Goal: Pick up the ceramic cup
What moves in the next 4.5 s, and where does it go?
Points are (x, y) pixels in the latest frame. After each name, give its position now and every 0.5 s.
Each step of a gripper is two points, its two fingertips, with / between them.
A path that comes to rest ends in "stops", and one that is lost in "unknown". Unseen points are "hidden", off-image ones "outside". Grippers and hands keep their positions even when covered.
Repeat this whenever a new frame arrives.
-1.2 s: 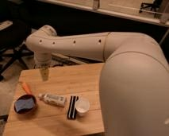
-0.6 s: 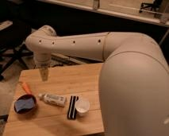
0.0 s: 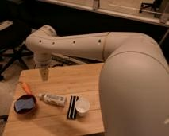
robot's right gripper: (44, 80)/(39, 62) (44, 80)/(39, 62) (44, 80)/(39, 62) (44, 80)/(39, 62) (44, 80)/(39, 62) (53, 83)/(49, 65) (64, 97)/(63, 76) (78, 104)/(79, 84) (82, 103)/(84, 84) (81, 106)/(83, 88)

